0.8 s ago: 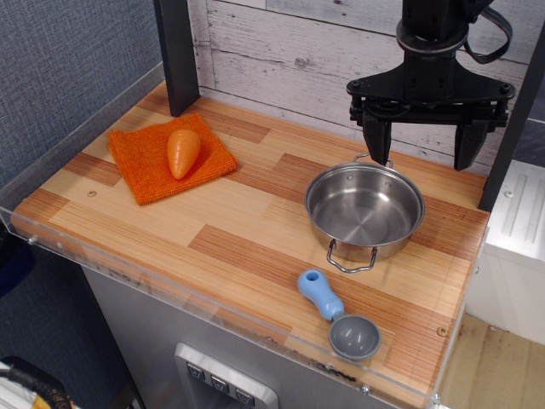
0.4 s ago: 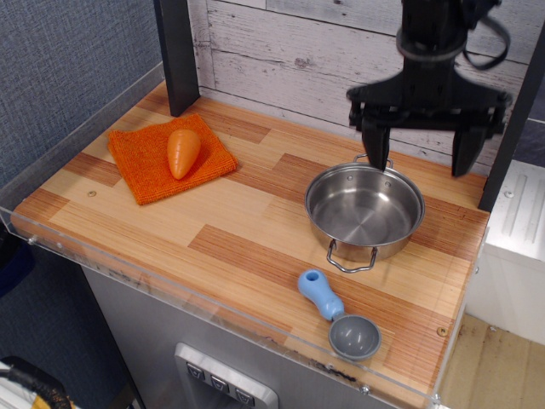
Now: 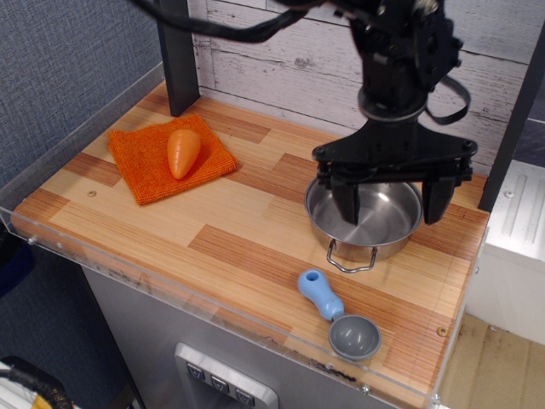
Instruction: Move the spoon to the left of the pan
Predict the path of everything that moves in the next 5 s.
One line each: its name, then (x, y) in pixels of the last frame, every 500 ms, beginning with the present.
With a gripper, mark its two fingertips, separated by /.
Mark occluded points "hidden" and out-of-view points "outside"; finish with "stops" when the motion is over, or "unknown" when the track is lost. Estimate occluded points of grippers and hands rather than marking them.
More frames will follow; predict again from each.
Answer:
grey spoon with blue handle: (340, 317) (340, 317) (340, 317) (341, 316) (340, 314) (336, 303) (332, 255) (320, 169) (310, 136) (291, 133) (287, 151)
black robot gripper: (352, 224)/(432, 223) (318, 262)/(399, 257) (293, 294)/(373, 287) (303, 300)/(359, 294) (307, 301)/(348, 296) (304, 290)/(345, 286) (300, 242)/(342, 237) (291, 157)/(333, 154) (287, 125)/(324, 125) (271, 124)/(304, 125) (271, 140)/(302, 143)

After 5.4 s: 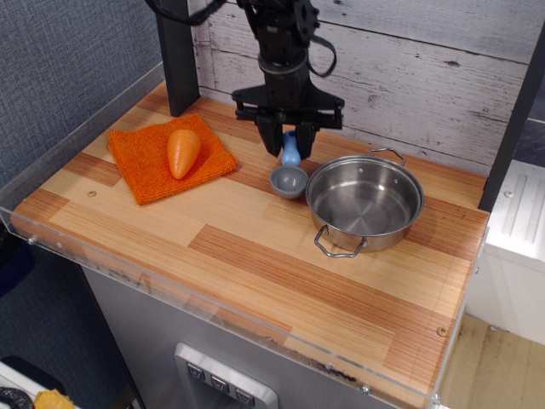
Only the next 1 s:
grey spoon with blue handle: (290, 167) (301, 176) (297, 176)
black robot gripper: (275, 155)/(305, 158) (284, 165)/(319, 168) (273, 166)/(330, 170)

